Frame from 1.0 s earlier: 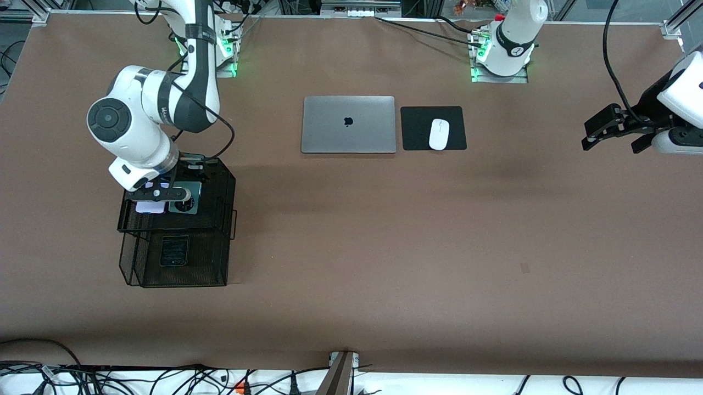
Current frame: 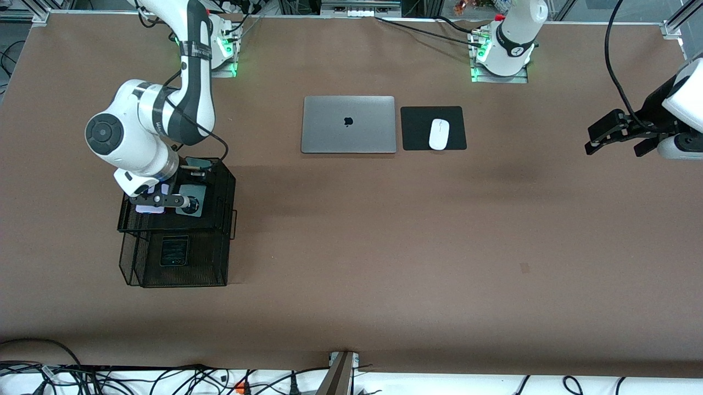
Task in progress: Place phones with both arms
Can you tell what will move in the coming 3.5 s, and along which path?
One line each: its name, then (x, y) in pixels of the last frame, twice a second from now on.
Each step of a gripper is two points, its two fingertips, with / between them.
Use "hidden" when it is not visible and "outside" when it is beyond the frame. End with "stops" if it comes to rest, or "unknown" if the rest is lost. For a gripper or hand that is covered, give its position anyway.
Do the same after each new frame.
robot's right gripper: (182, 182)/(208, 184) (176, 188)/(204, 190) (161, 191)/(193, 194) (111, 182)/(147, 186) (74, 198)/(112, 201) (64, 193)/(104, 195) (60, 197)/(102, 199) (76, 185)/(116, 190)

